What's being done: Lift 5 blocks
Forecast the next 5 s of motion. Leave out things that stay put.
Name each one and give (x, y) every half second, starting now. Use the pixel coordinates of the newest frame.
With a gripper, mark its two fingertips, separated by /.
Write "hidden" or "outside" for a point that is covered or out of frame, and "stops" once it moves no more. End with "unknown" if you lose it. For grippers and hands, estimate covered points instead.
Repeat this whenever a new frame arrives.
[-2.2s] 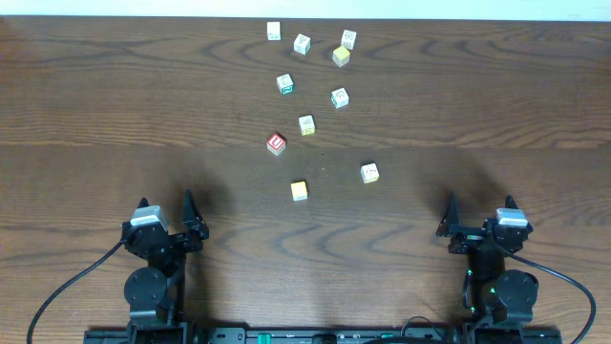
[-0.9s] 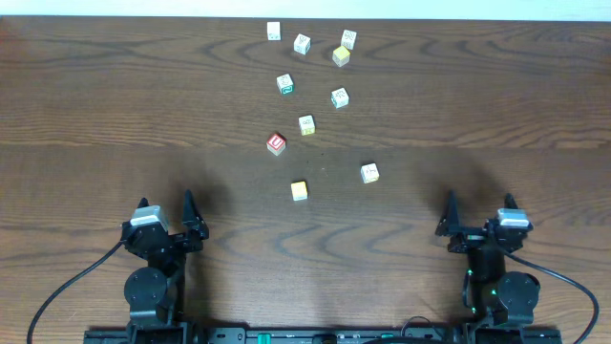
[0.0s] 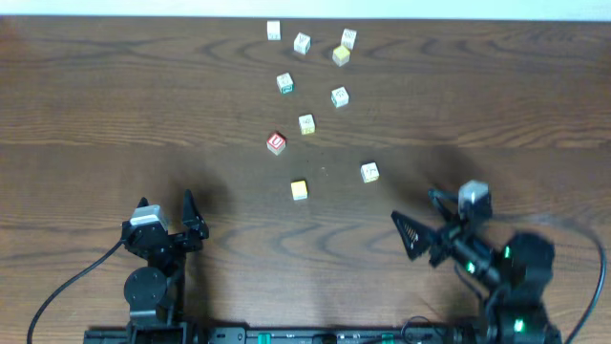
white picture block: (369, 173) (369, 173) (369, 173) (369, 173) hidden hidden hidden hidden hidden (337, 195) (337, 195)
robot's right gripper: (394, 212)/(427, 193) (386, 112)/(434, 108) (374, 131)/(413, 127) (343, 173)/(377, 161) (366, 178)/(382, 174) (367, 173)/(376, 171) (347, 189)/(357, 187) (331, 198)/(343, 195) (324, 198)/(355, 192) (304, 135)/(342, 128) (301, 115)/(334, 109)

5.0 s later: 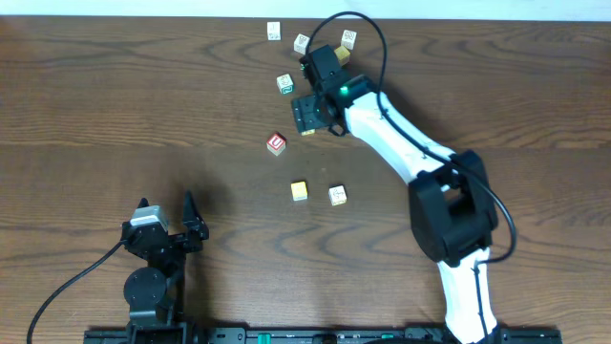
white picture block: (337, 195) (337, 195) (337, 195) (337, 195) (337, 195) (332, 197) (327, 199) (321, 199) (316, 200) stops
white block with yellow side: (306, 125) (306, 125) hidden (316, 133) hidden hidden (345, 199) hidden hidden hidden hidden
robot's right gripper: (301, 115)/(334, 109) (298, 119)/(320, 115) (300, 122)/(310, 120) (313, 125)/(321, 123) (371, 119)/(380, 119) (361, 185)/(369, 185) (340, 194)/(349, 194) (330, 193)/(338, 193) (319, 188)/(343, 188) (327, 191)/(353, 191) (324, 183)/(344, 181)

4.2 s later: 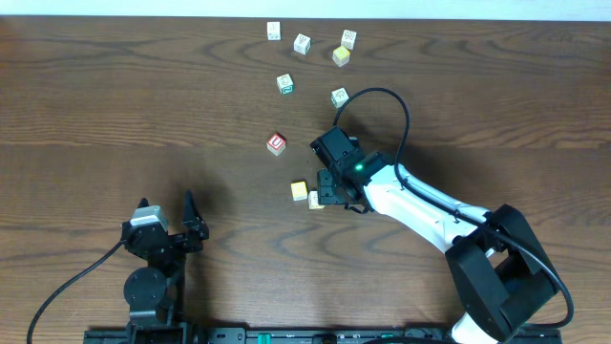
robot's right gripper: (324, 192)/(349, 192) (325, 190)/(352, 189) (323, 176)/(340, 175) (329, 177)/(349, 182) (329, 183)/(346, 191) (332, 184)/(346, 190) (326, 184)/(347, 192) (332, 187)/(342, 190) (339, 194)/(349, 197) (323, 201)/(346, 205) (324, 196)/(352, 201)

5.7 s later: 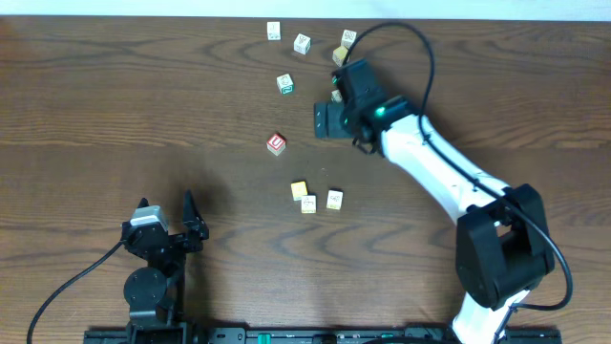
robot's right gripper: (319, 120)/(361, 121) (320, 90)/(360, 82) (324, 93)/(356, 85) (328, 98)/(350, 92) (335, 98)/(347, 95) (345, 83)/(355, 81) (412, 120)/(425, 119) (392, 184)/(404, 184) (357, 194)/(367, 194) (352, 197)/(362, 196) (351, 199)/(362, 199)

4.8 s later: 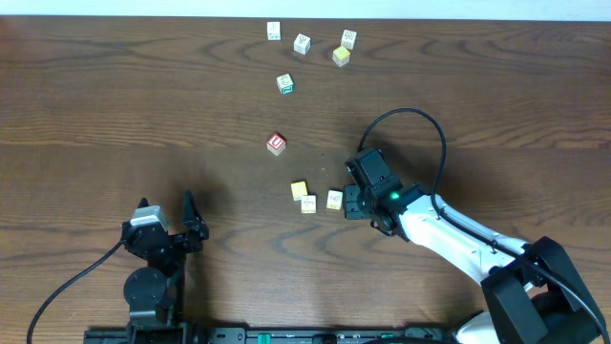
robot's left gripper: (144, 200)/(185, 193) (143, 200)/(185, 193) (143, 200)/(185, 193) (143, 200)/(185, 193) (143, 200)/(185, 193) (141, 198)/(187, 190) (164, 190)/(207, 188) (229, 140)/(265, 148) (245, 145)/(280, 161) (247, 125)/(277, 141) (252, 136)/(279, 151)
robot's right gripper: (351, 199)/(362, 199) (350, 198)/(363, 199) (349, 198)/(365, 200) (346, 197)/(362, 197) (345, 163)/(366, 162) (403, 142)/(424, 144) (424, 137)/(453, 141) (438, 138)/(468, 144) (437, 138)/(467, 145) (433, 136)/(460, 141) (432, 134)/(461, 140)

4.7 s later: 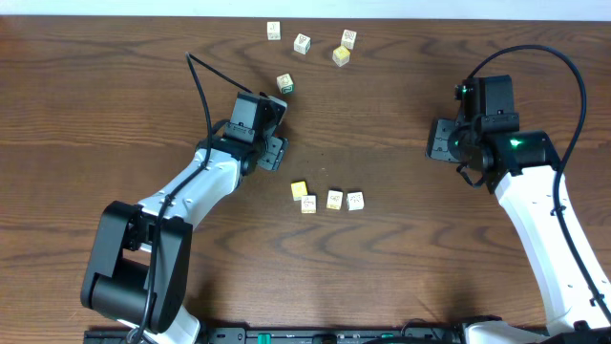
robot's left gripper: (248, 130)/(275, 145) (257, 137)/(283, 153) (262, 135)/(287, 151) (267, 139)/(283, 149) (271, 140)/(280, 146) (259, 143)/(269, 148) (265, 172)/(277, 175) (260, 183)/(272, 185) (260, 185)/(272, 187) (269, 185)/(280, 187) (271, 188)/(282, 189)
robot's right gripper: (432, 135)/(461, 141) (432, 135)/(461, 140) (432, 133)/(460, 139) (432, 132)/(460, 138) (432, 132)/(460, 138) (436, 134)/(455, 138) (437, 143)/(449, 145) (406, 161)/(421, 163) (397, 170)/(415, 172) stops

